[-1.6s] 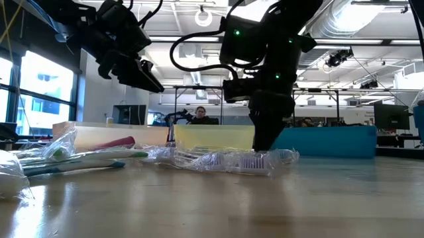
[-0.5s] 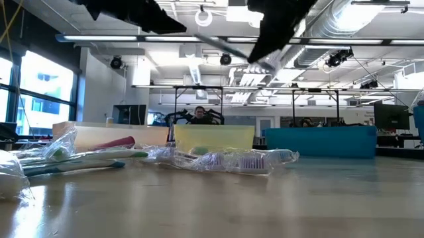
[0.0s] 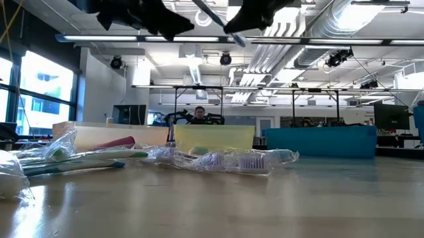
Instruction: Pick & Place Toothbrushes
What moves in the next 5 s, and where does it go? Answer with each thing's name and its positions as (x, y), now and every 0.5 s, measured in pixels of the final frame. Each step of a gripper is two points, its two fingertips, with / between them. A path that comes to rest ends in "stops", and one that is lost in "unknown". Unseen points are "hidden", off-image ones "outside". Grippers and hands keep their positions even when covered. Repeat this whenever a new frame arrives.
wrapped blue toothbrush: (217, 19) (218, 18) (218, 17) (218, 17) (218, 18) (213, 22) (186, 45) (158, 69) (129, 95) (128, 106) (126, 117)
robot's left gripper: (194, 24)/(190, 20) outside outside outside outside (208, 1)/(207, 1) (188, 38)/(188, 38) (156, 60)/(156, 60) (136, 91)/(136, 91) (120, 118)/(120, 118) (120, 126)/(120, 126)
robot's right gripper: (226, 31)/(226, 31) (221, 24)/(221, 24) (221, 24)/(221, 24) (222, 25)/(222, 26) (222, 26)/(222, 26) (223, 20)/(228, 25) (253, 14)/(256, 21) (250, 55)/(254, 58) (245, 60)/(248, 62) (244, 58)/(246, 61) (243, 57)/(245, 60)

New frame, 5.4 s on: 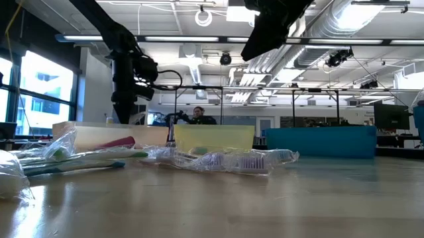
robot's left gripper: (124, 128)/(124, 129) (127, 128)/(126, 129) (148, 119)/(147, 120) (150, 89)/(150, 89) (134, 56)/(134, 56) (127, 61)/(127, 61) stops
robot's right gripper: (243, 57)/(245, 60) (243, 57)/(245, 60) (243, 57)/(245, 60) (243, 57)/(245, 60) (232, 46)/(235, 50) (229, 40)/(231, 44) (232, 43)/(232, 43) (234, 41)/(234, 41) (240, 39)/(240, 39) (248, 76)/(248, 76) (247, 84)/(247, 84)

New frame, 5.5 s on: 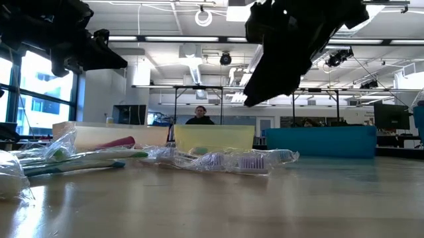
wrapped blue and white toothbrush: (236, 157) (236, 157) (236, 157) (234, 157) (234, 157) (233, 141) (230, 103) (225, 69) (211, 48) (205, 22) (203, 24)
robot's left gripper: (126, 65)/(126, 65) (125, 69)/(125, 69) (125, 69)/(125, 69) (125, 69)/(125, 69) (124, 69)/(124, 69) (123, 72)/(123, 72) (124, 69)/(124, 69) (132, 56)/(132, 56) (138, 64)/(138, 64) (158, 45)/(158, 45) (161, 31)/(158, 28)
robot's right gripper: (245, 98)/(246, 106) (248, 140)/(249, 143) (253, 162)/(254, 160) (256, 164)/(257, 162) (256, 163)/(257, 162) (260, 161)/(260, 161) (254, 114)/(254, 114) (247, 77)/(247, 77) (229, 58)/(229, 58) (219, 35)/(219, 35) (218, 37)/(218, 37)

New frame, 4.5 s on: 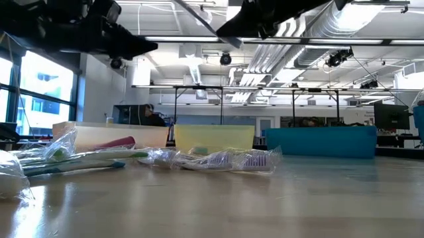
wrapped blue and white toothbrush: (205, 22) (203, 24) (202, 21) (203, 23) (202, 23) (201, 23) (199, 24) (199, 26) (198, 38) (184, 64) (154, 73)
robot's left gripper: (158, 45)/(158, 45) (161, 31)/(158, 28) (172, 25)/(168, 19) (193, 12)/(188, 5) outside outside outside outside (194, 19)/(194, 19) (184, 43)/(184, 43) (155, 57)/(155, 56)
robot's right gripper: (219, 35)/(219, 35) (218, 37)/(218, 37) (216, 33)/(216, 33) (216, 34)/(217, 34) (218, 37)/(218, 37) (218, 37)/(218, 37) (217, 36)/(218, 36) (217, 35)/(217, 35) (218, 20)/(222, 25) (235, 39)/(238, 43) (252, 64)/(252, 64)

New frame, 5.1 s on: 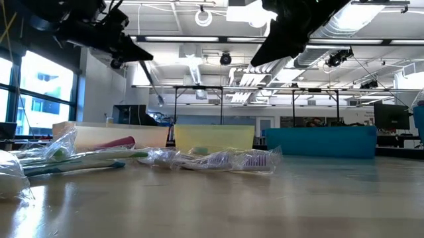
wrapped blue and white toothbrush: (148, 75) (137, 95) (129, 112) hidden hidden hidden hidden hidden hidden hidden hidden
robot's left gripper: (152, 58)/(152, 58) (142, 79)/(142, 79) (133, 98)/(133, 98) (125, 106)/(129, 107) (127, 102)/(131, 104) (126, 107)/(130, 108) (129, 106)/(131, 107) (134, 97)/(136, 98) (137, 91)/(138, 92) (142, 88)/(142, 88) (140, 70)/(140, 70)
robot's right gripper: (252, 65)/(252, 65) (252, 65)/(252, 65) (252, 65)/(252, 65) (252, 65)/(252, 65) (252, 65)/(252, 65) (251, 67)/(251, 67) (248, 67)/(248, 67) (248, 68)/(248, 68) (242, 61)/(242, 61) (240, 58)/(240, 58) (238, 54)/(238, 54)

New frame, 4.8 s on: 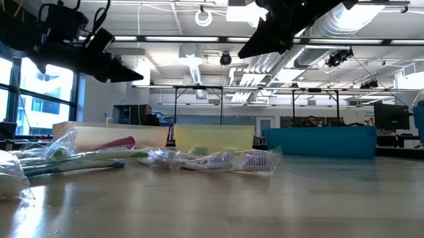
robot's left gripper: (143, 77)/(143, 77) (132, 68)/(132, 68) (126, 71)/(126, 71) (126, 70)/(126, 70) (129, 69)/(129, 69) (129, 67)/(129, 67) (129, 66)/(129, 66) (127, 61)/(127, 61) (126, 62)/(126, 62) (122, 73)/(122, 73) (120, 71)/(120, 71)
robot's right gripper: (240, 56)/(240, 56) (238, 53)/(238, 53) (239, 53)/(239, 53) (242, 62)/(242, 62) (242, 62)/(242, 62) (243, 63)/(243, 63) stops

